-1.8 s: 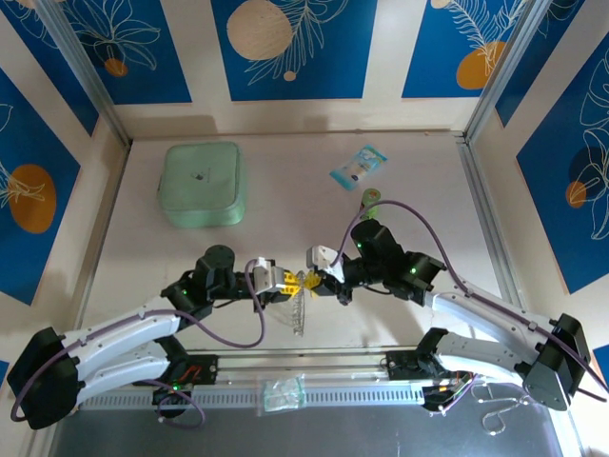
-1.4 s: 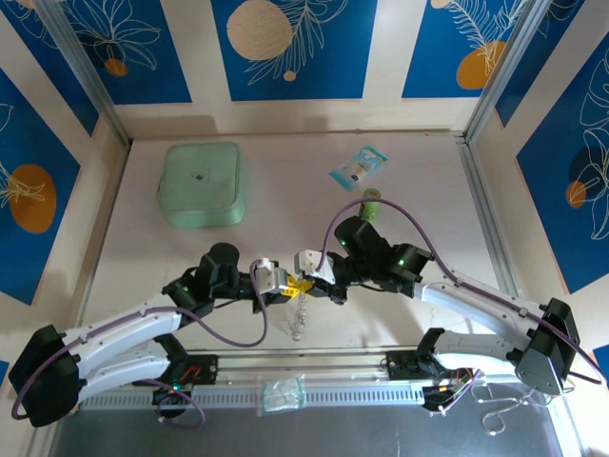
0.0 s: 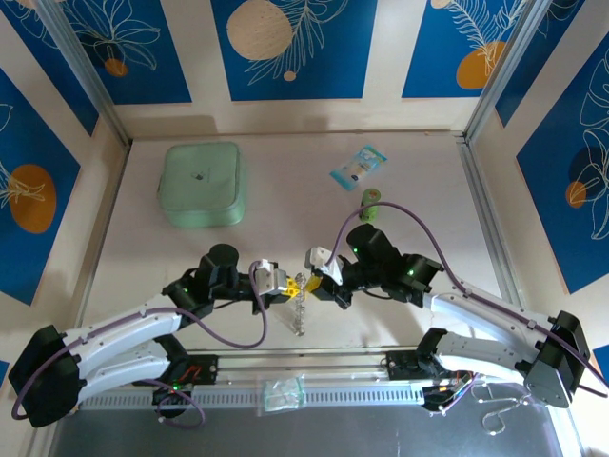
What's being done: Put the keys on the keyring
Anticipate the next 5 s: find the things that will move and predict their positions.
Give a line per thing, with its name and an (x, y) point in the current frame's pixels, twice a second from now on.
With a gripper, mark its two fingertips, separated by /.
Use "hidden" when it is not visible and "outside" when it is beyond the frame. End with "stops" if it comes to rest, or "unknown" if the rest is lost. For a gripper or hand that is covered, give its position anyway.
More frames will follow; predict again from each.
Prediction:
metal keyring plate with small rings: (300, 305) (299, 306) (299, 307) (299, 308) (303, 291) stops
key with yellow tag: (308, 285) (308, 286) (307, 287) (306, 288) (306, 275) (307, 269) (312, 267) (316, 267) (315, 268) stops
robot's left gripper: (299, 290)/(299, 290) (298, 293)/(298, 293) (298, 295)/(298, 295) (299, 294)/(299, 294) (304, 268)/(305, 280) (306, 268)/(306, 276) (306, 271)/(306, 271) stops
robot's right gripper: (308, 288)/(308, 287) (308, 291)/(308, 291) (308, 297)/(308, 288) (302, 291)/(302, 291) (307, 269)/(307, 269) (311, 272)/(311, 271) (311, 271)/(311, 270) (312, 275)/(313, 264) (312, 272)/(313, 265) (312, 274)/(313, 267) (312, 274)/(312, 273)

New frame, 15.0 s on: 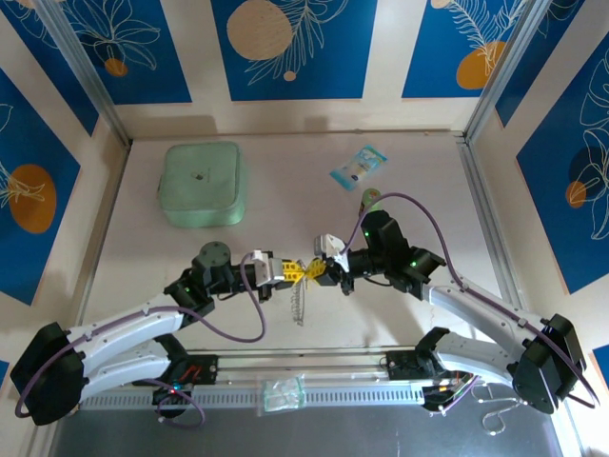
robot's right gripper: (307, 274)/(307, 273) (310, 274)/(310, 274) (307, 279)/(307, 279) (315, 276)/(315, 266) (310, 281)/(311, 272) (308, 280)/(308, 279) (309, 286)/(309, 275) (305, 288)/(307, 275) (301, 279)/(302, 273) (305, 277)/(305, 275) (308, 272)/(309, 270)

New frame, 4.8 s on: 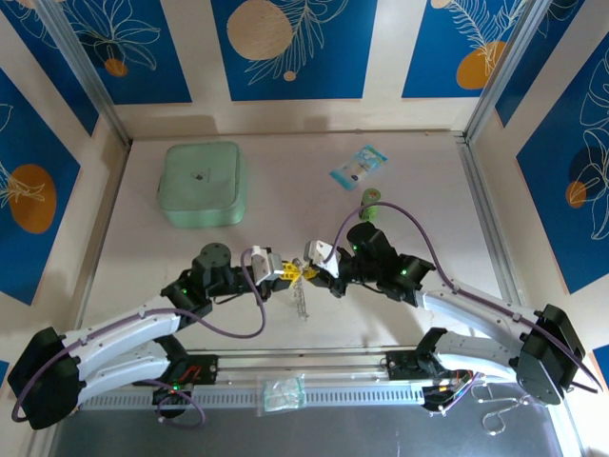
metal keyring plate with small rings: (300, 290) (301, 288) (282, 274) (250, 253) (264, 255) (275, 267) (287, 281) (299, 294) stops
key with yellow tag: (306, 272) (310, 271) (293, 257) (264, 235) (285, 263) (303, 282) (320, 302) (337, 321) (337, 321) (337, 321) (335, 315)
robot's left gripper: (299, 273)/(299, 273) (299, 270)/(300, 271) (248, 223)/(274, 241) (178, 220)/(211, 219) (182, 223)/(217, 223) (193, 223)/(228, 227) (198, 224)/(232, 228) (199, 223)/(234, 228) (212, 222)/(246, 230) stops
robot's right gripper: (305, 273)/(306, 272) (311, 270)/(311, 269) (308, 263)/(308, 262) (263, 236)/(263, 235) (285, 265)/(285, 264) (320, 294)/(320, 293) (339, 316)/(338, 310) (333, 299)/(335, 288) (329, 286)/(339, 284) (330, 300)/(338, 301) (331, 292)/(331, 292)

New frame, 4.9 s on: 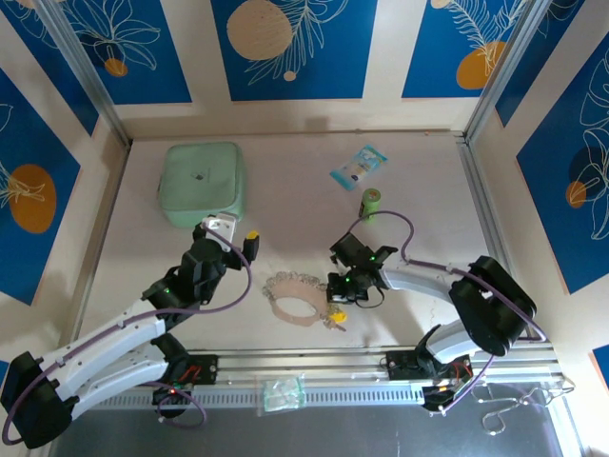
metal keyring plate with small rings: (299, 299) (291, 290) (291, 290) (291, 289) (291, 290) (290, 290) (289, 288) (289, 288) (293, 272) (305, 264) (288, 283)
key with yellow tag: (337, 321) (329, 290) (328, 289) (328, 288) (328, 287) (327, 286) (327, 286) (327, 286) (293, 287) (293, 277) (301, 284)
robot's left gripper: (216, 223)/(250, 231) (214, 227)/(247, 235) (212, 236)/(245, 243) (226, 244)/(256, 250) (226, 243)/(256, 249) (226, 243)/(256, 248) (226, 242)/(256, 249) (226, 242)/(256, 248) (236, 230)/(264, 242) (259, 232)/(271, 246) (276, 242)/(282, 253)
robot's right gripper: (332, 299)/(332, 299) (315, 263)/(315, 263) (319, 257)/(327, 256) (323, 269)/(330, 268) (319, 271)/(323, 270) (318, 269)/(320, 268) (319, 267)/(321, 267) (320, 269)/(321, 269) (316, 250)/(316, 250) (304, 241)/(305, 241) (296, 257)/(296, 257)

